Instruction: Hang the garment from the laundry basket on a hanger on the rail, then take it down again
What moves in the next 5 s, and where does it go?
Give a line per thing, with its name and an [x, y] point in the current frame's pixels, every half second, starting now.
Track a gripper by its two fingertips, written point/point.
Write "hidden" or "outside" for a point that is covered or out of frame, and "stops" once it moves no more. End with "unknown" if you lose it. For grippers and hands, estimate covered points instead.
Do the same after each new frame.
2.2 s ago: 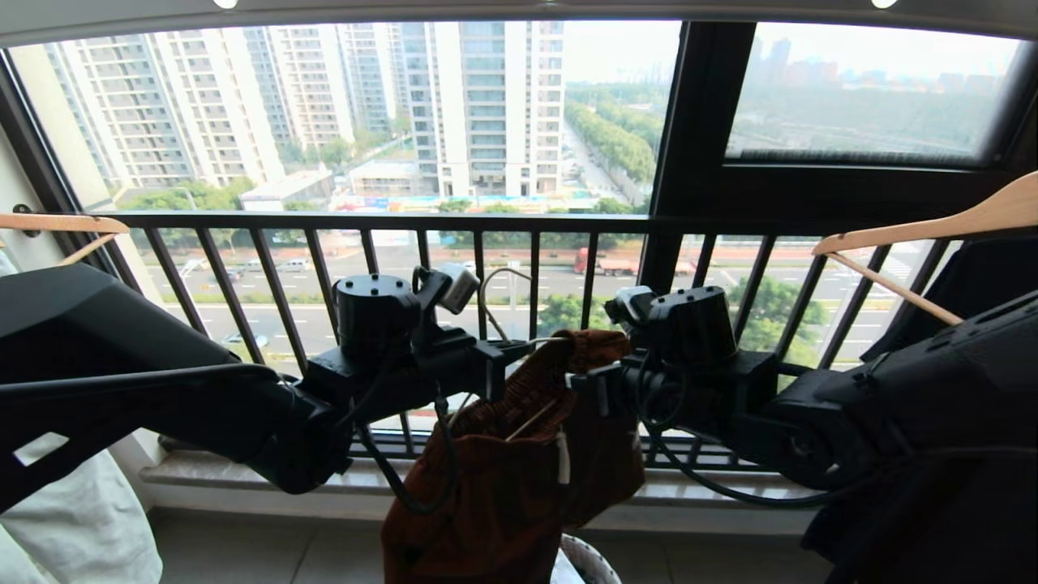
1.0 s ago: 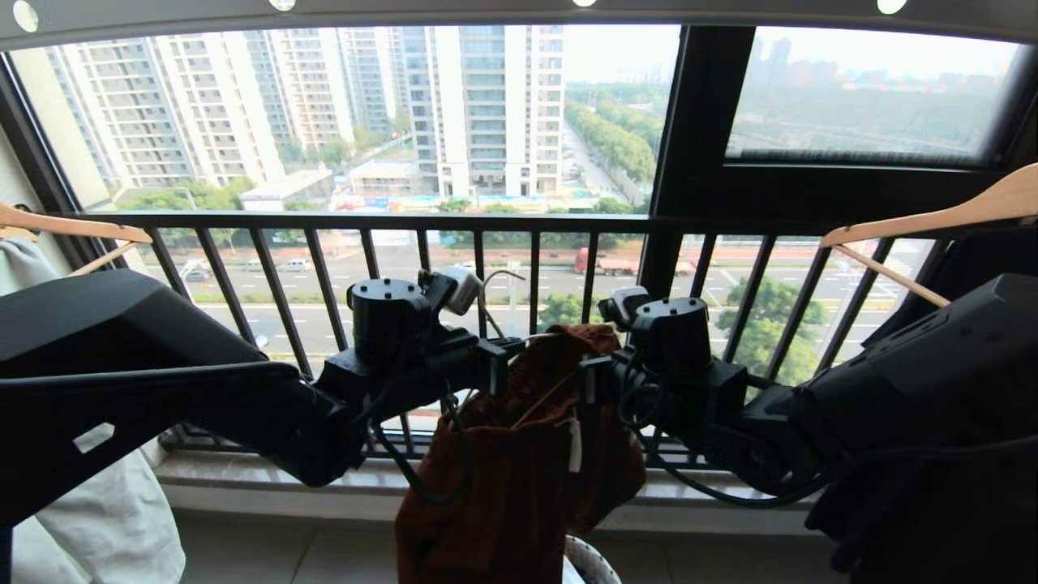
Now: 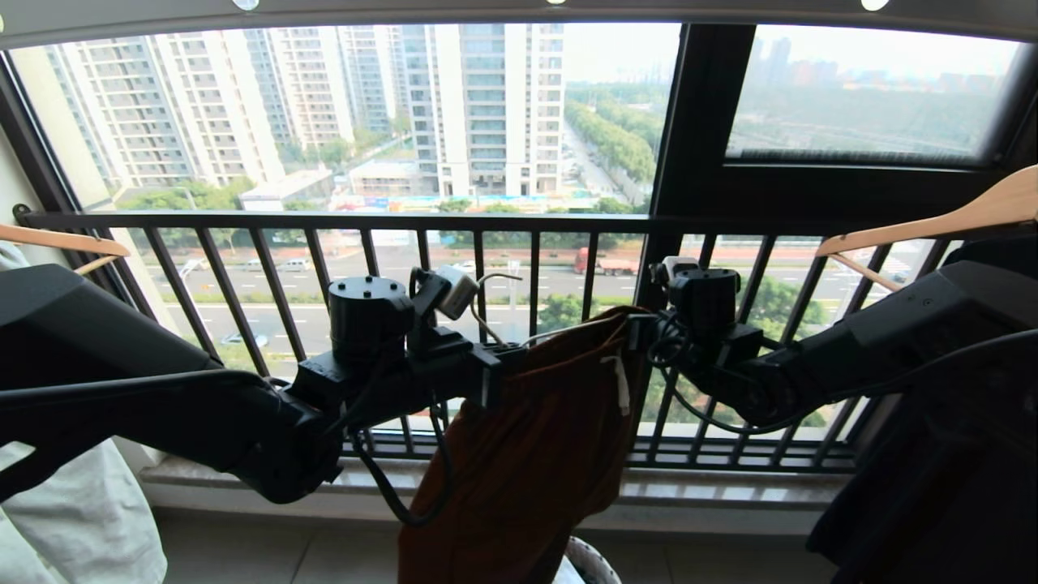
white wire hanger: [529, 380] [542, 360] [543, 354] [530, 345] [516, 341] [498, 335] [474, 323] [451, 311] stops
rust-brown shorts: [525, 459] [558, 453] [529, 500] [566, 505] [572, 505] [567, 510] [570, 521] [572, 533] [572, 538] stops
robot's left gripper: [510, 338]/[513, 339] [509, 336]/[512, 338] [512, 327]/[515, 328] [505, 305]/[508, 306] [497, 301]/[500, 302] [473, 289]/[477, 290] [441, 259]/[444, 259] [418, 243]/[421, 243] stops
robot's right gripper: [647, 318]/[649, 318] [655, 313]/[658, 313] [597, 364]/[599, 364] [574, 388]/[577, 387] [571, 400]/[573, 399] [568, 405]/[570, 404] [575, 430]/[577, 429] [577, 448]/[579, 447] [578, 460]/[579, 459] [576, 468]/[577, 466] [570, 470]/[576, 463]

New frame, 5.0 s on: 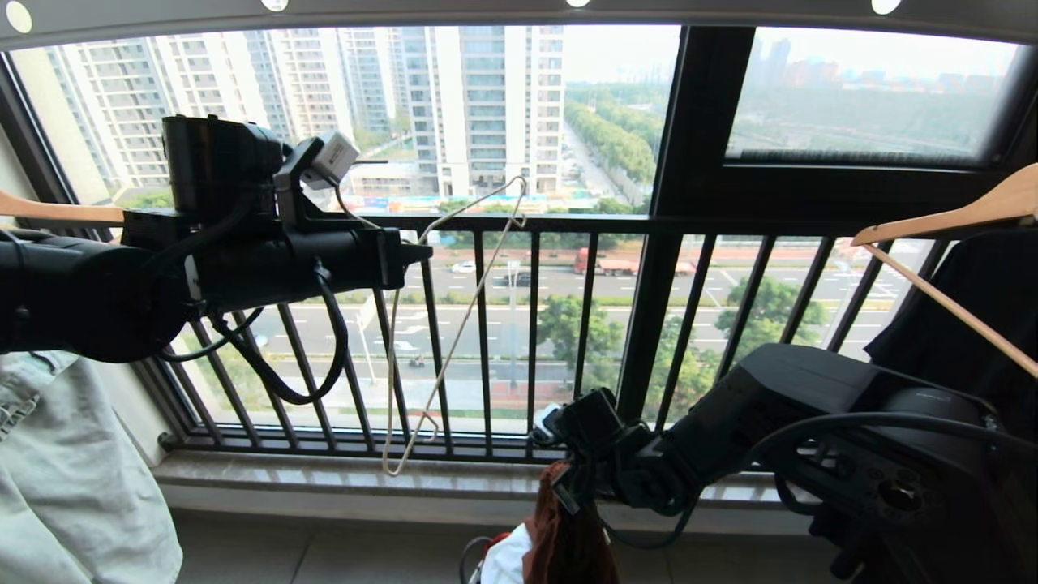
white wire hanger: [446, 307] [446, 313] [446, 320] [464, 356] [462, 384] [460, 402] [469, 421] [493, 443] [487, 436] [468, 412] [457, 406]
rust-brown shorts: [569, 543] [551, 552] [532, 560] stops
robot's left gripper: [416, 241]/[420, 241] [416, 240]/[419, 240] [419, 252]/[423, 252] [444, 286]/[447, 286] [454, 311]/[457, 311] [459, 323]/[463, 324] [478, 341]/[481, 342] [501, 363]/[504, 364] [494, 355]/[498, 355] [476, 331]/[479, 332] [464, 324]/[467, 324]
robot's right gripper: [570, 470]/[576, 463] [558, 484]/[586, 451] [569, 481]/[596, 455] [606, 457]/[607, 456] [617, 434]/[618, 433] [613, 444]/[614, 443] stops

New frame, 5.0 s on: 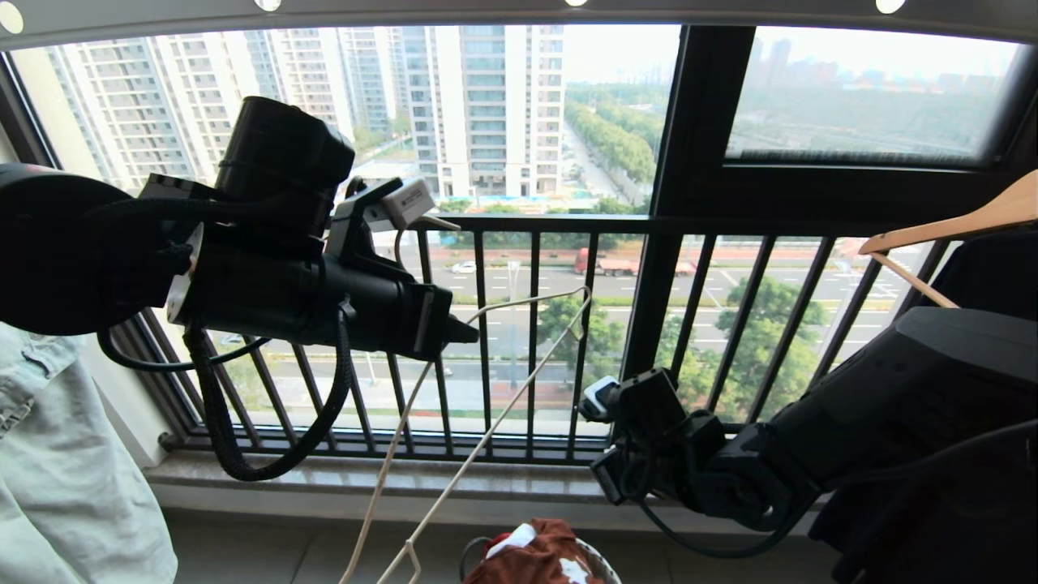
white wire hanger: [457, 406] [415, 434] [357, 424] [329, 388] [322, 334] [332, 252] [332, 199] [332, 202] [311, 215] [230, 255] [174, 275]
robot's left gripper: [464, 324]/[467, 324] [421, 343]/[426, 343] [347, 329]/[352, 330] [310, 310]/[315, 310] [289, 242]/[295, 242] [310, 179]/[316, 180] [301, 128]/[307, 129] [299, 128]/[305, 129] [300, 169]/[306, 171] [174, 150]/[179, 151] [126, 116]/[131, 117]

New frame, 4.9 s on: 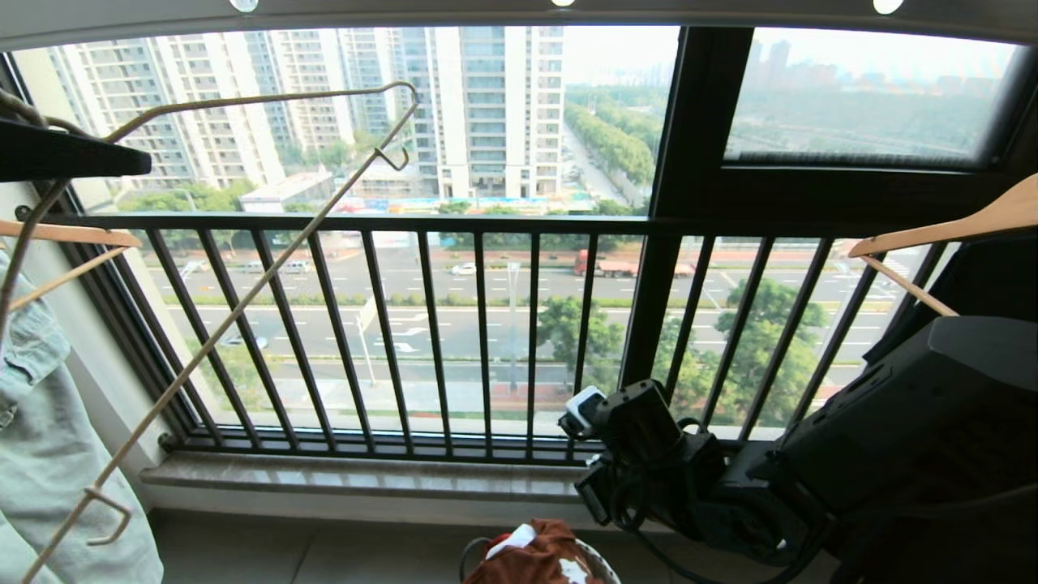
white wire hanger: [170, 284] [184, 250] [235, 236] [270, 243] [280, 240] [281, 239] [281, 238] [283, 236] [295, 235] stops
robot's left gripper: [123, 142]/[128, 143] [170, 105]/[175, 106] [238, 115]/[243, 116] [282, 137]/[287, 138] [290, 140]/[295, 142] [287, 130]/[292, 131] [280, 131]/[285, 132] [293, 142]/[298, 144] [305, 141]/[310, 142] [310, 147]/[315, 148] [310, 149]/[315, 150]

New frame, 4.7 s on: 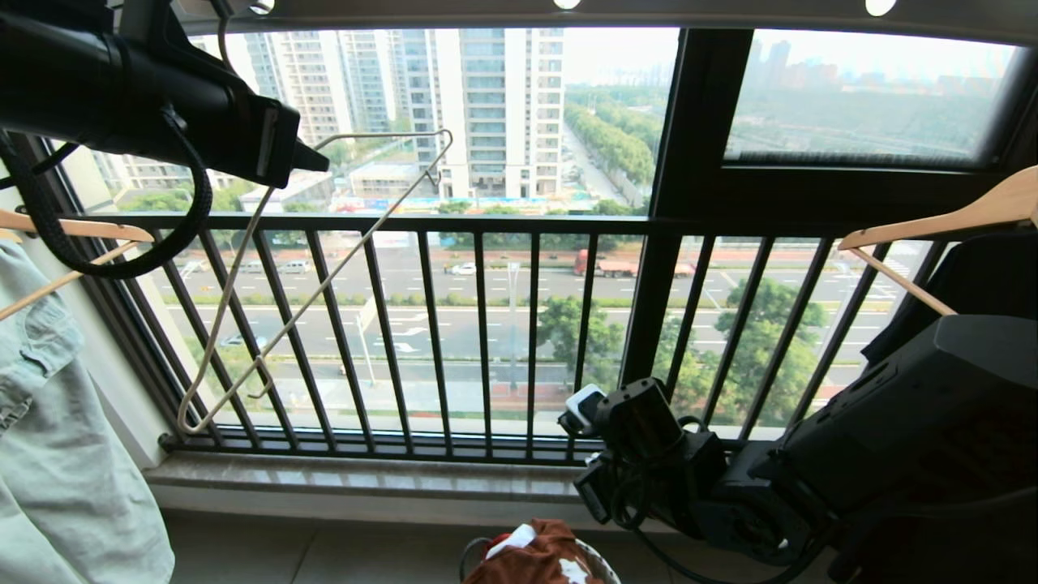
white wire hanger: [303, 235] [302, 237] [299, 236] [269, 251] [239, 268] [235, 268] [293, 255] [237, 267] [303, 260] [258, 262] [282, 253]
robot's left gripper: [311, 149]/[315, 150] [309, 150]/[314, 152] [307, 148]/[312, 150] [286, 140]/[333, 156] [264, 129]/[341, 155] [187, 131]/[288, 166] outside/[20, 190] outside outside outside outside
robot's right gripper: [595, 459]/[596, 458] [595, 459]/[596, 458] [595, 459]/[596, 458] [595, 459]/[596, 458] [595, 459]/[596, 458] [595, 461]/[596, 460] [599, 462]/[600, 461] [635, 442]/[636, 441] [720, 391]/[721, 390] outside outside

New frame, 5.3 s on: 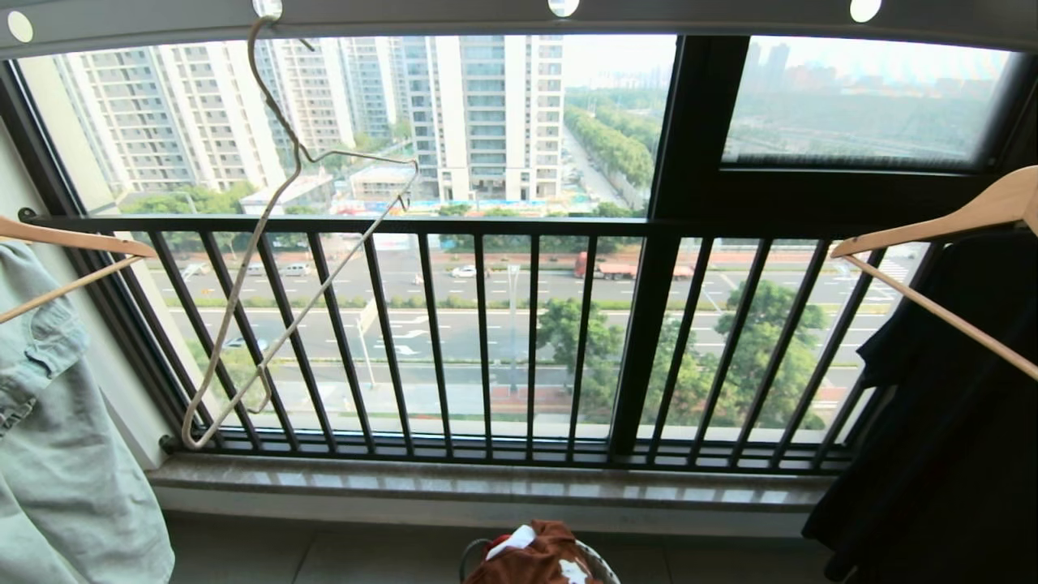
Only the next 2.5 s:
white wire hanger: [298, 243] [242, 271] [298, 260] [271, 272] [315, 251] [281, 264]

